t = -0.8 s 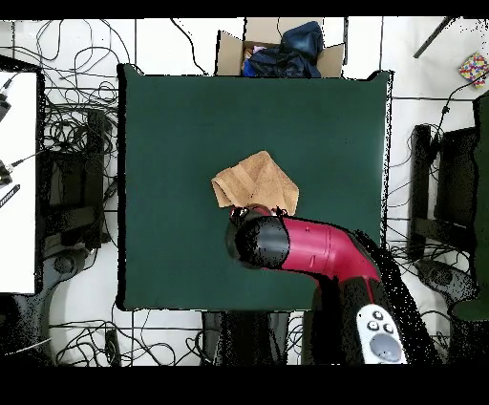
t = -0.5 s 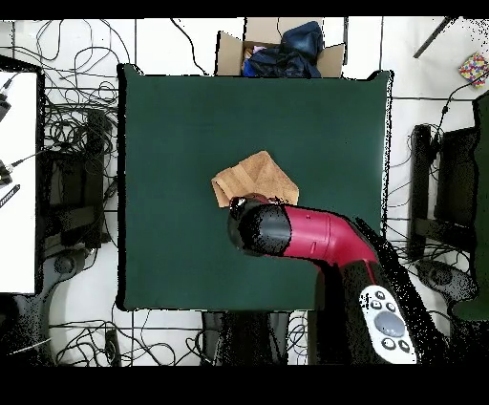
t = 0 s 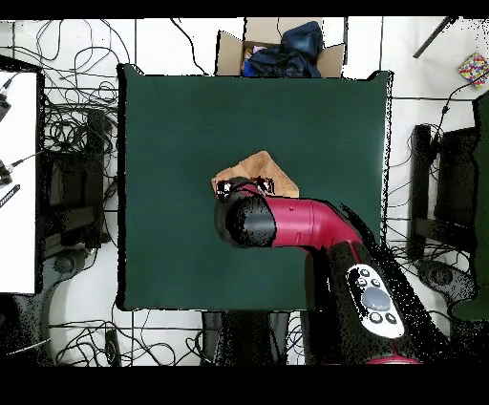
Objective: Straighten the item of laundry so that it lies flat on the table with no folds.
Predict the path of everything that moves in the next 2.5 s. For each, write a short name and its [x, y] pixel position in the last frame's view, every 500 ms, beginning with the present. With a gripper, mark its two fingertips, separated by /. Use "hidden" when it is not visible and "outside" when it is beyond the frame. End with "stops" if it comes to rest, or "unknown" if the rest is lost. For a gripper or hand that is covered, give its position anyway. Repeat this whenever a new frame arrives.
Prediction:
gripper: [232, 175]/[247, 173] [230, 158]/[244, 153] [244, 154]/[256, 145] [252, 168]/[260, 157] [253, 181]/[259, 169] [256, 184]/[262, 171]

